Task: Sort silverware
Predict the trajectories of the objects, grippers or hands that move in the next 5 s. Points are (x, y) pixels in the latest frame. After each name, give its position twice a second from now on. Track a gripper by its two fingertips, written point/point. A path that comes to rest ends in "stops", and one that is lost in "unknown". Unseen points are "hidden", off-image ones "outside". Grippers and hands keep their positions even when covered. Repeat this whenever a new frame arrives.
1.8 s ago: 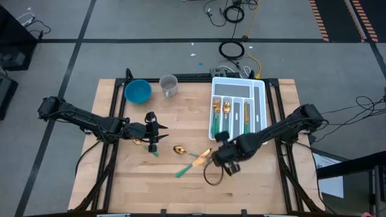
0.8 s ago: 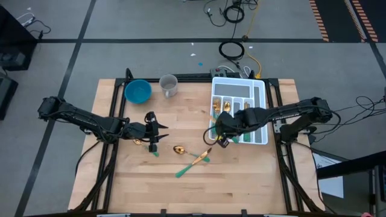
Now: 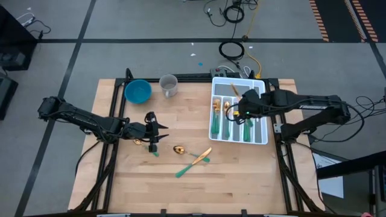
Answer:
gold knife with green handle: (242, 105) (252, 104) (248, 113) (248, 116) (248, 118) (247, 119) stops
robot's right gripper: (243, 110)/(243, 110) (253, 109)/(253, 109) (248, 118)/(248, 118) (248, 121)/(248, 121) (248, 120)/(248, 120) (247, 123)/(247, 123) (248, 126)/(248, 126) (247, 127)/(248, 127) (245, 125)/(249, 125) (241, 121)/(246, 120) (237, 111)/(242, 109)

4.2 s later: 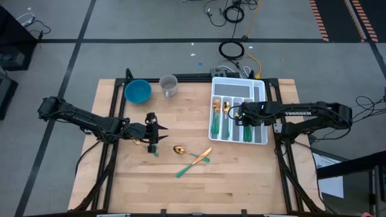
robot's right gripper: (243, 123)/(248, 123) (240, 117)/(245, 116) (228, 113)/(230, 109) (204, 150)/(203, 144) (196, 159)/(194, 154) (201, 164)/(197, 160) (198, 166)/(192, 161) (195, 165)/(189, 160) (197, 164)/(192, 159) (197, 163)/(194, 159) (196, 162)/(195, 161)

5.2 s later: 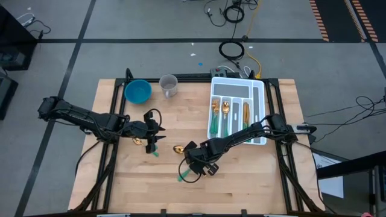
gold knife with green handle: (194, 165) hidden hidden hidden hidden (220, 168) (222, 171) (224, 170) (225, 167) (224, 163) (223, 162)
gold spoon with green handle: (191, 154) (191, 153) (192, 152) (192, 151) (192, 148) stops
robot's right gripper: (196, 163)/(196, 163) (196, 165)/(196, 165) (197, 163)/(197, 163) (205, 157)/(205, 157) (213, 152)/(213, 152) (226, 169)/(226, 161) (208, 167)/(210, 158) (211, 169)/(213, 161) (217, 170)/(219, 163) (218, 165)/(218, 164) (218, 167)/(218, 167)

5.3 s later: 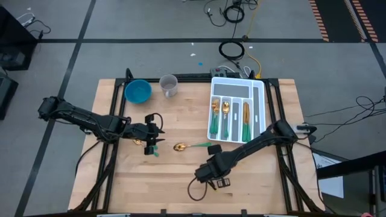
gold knife with green handle: hidden hidden (254, 133) (264, 115) (253, 108) (250, 113) (247, 116) (247, 118) (247, 120) stops
robot's left gripper: (164, 133)/(164, 139) (165, 133)/(165, 139) (166, 130)/(166, 137) (167, 125)/(169, 131) (167, 123)/(168, 129) (167, 123)/(168, 129) (166, 119)/(168, 126) stops
robot's right gripper: (217, 166)/(217, 166) (232, 155)/(232, 155) (248, 136)/(248, 136) (262, 124)/(262, 124) (253, 115)/(253, 115) (248, 118)/(248, 118) (248, 121)/(248, 121) (244, 123)/(244, 123) stops

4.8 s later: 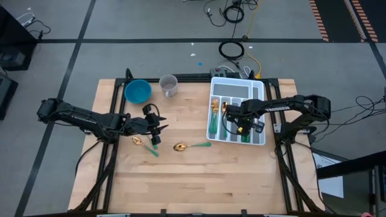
gold spoon with green handle: (192, 146) (192, 146) (192, 146) (192, 146) (192, 146) (192, 146) (192, 146) hidden hidden hidden (180, 153)
robot's left gripper: (166, 119)/(168, 125) (166, 119)/(168, 125) (166, 119)/(168, 125) (168, 124)/(169, 131) (165, 126)/(166, 132) (162, 127)/(163, 133) stops
robot's right gripper: (242, 126)/(242, 126) (245, 126)/(242, 124) (240, 121)/(236, 118) (221, 116)/(220, 111) (193, 138)/(192, 133) (185, 146)/(184, 142) (185, 151)/(182, 144) (184, 152)/(181, 145) (182, 145)/(182, 142) (180, 150)/(180, 150) (172, 155)/(172, 155)

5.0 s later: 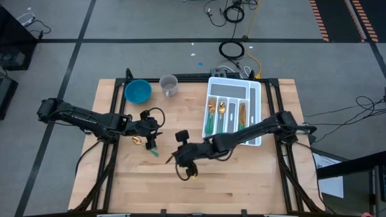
gold spoon with green handle: (180, 153) (180, 146) (225, 86) (229, 92) (234, 97) (227, 103) (224, 107) (224, 110) (225, 113) (225, 115) (223, 116)
robot's right gripper: (172, 155)/(172, 155) (170, 149)/(170, 149) (219, 77)/(219, 77) (231, 66)/(231, 66) (234, 84)/(234, 84) (227, 91)/(227, 91) (223, 95)/(223, 95) (221, 99)/(221, 99) (224, 101)/(224, 101) (225, 106)/(225, 106) (222, 106)/(222, 106)

